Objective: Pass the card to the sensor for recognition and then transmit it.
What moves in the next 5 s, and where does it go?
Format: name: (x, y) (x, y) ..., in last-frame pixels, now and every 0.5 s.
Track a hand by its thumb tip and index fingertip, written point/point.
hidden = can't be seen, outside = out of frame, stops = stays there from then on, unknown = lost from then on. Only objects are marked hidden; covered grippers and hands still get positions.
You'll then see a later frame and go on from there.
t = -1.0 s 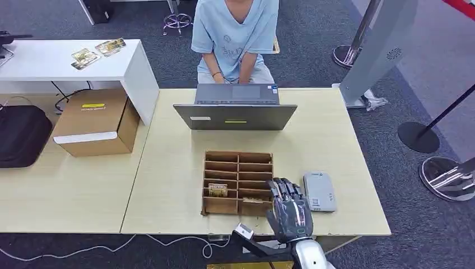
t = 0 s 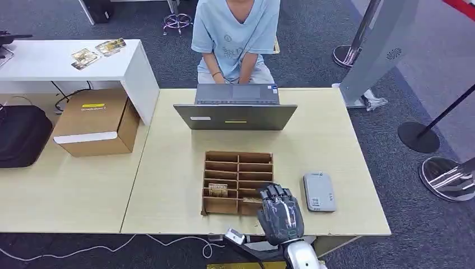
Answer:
yellow printed card: (253, 201) (253, 201) (253, 202) (254, 199) (256, 186) (246, 148) (227, 79) hidden hidden hidden (239, 45)
robot hand: (260, 210)/(260, 191) (257, 210)/(257, 195) (257, 208)/(256, 198) (258, 204)/(258, 195) (263, 195)/(259, 187) (255, 159)/(250, 150) (235, 83)/(231, 71) (235, 63)/(233, 50) (248, 56)/(248, 40) (273, 45)/(278, 22) (298, 33)/(307, 4)
human hand on the left: (226, 81)/(224, 86) (225, 81)/(224, 86) (225, 81)/(224, 86) (225, 81)/(224, 86) (225, 81)/(224, 86) (222, 80)/(221, 86) (212, 54)/(213, 59) (219, 52)/(222, 57) (228, 55)/(233, 61) (230, 53)/(238, 60) (233, 50)/(243, 60)

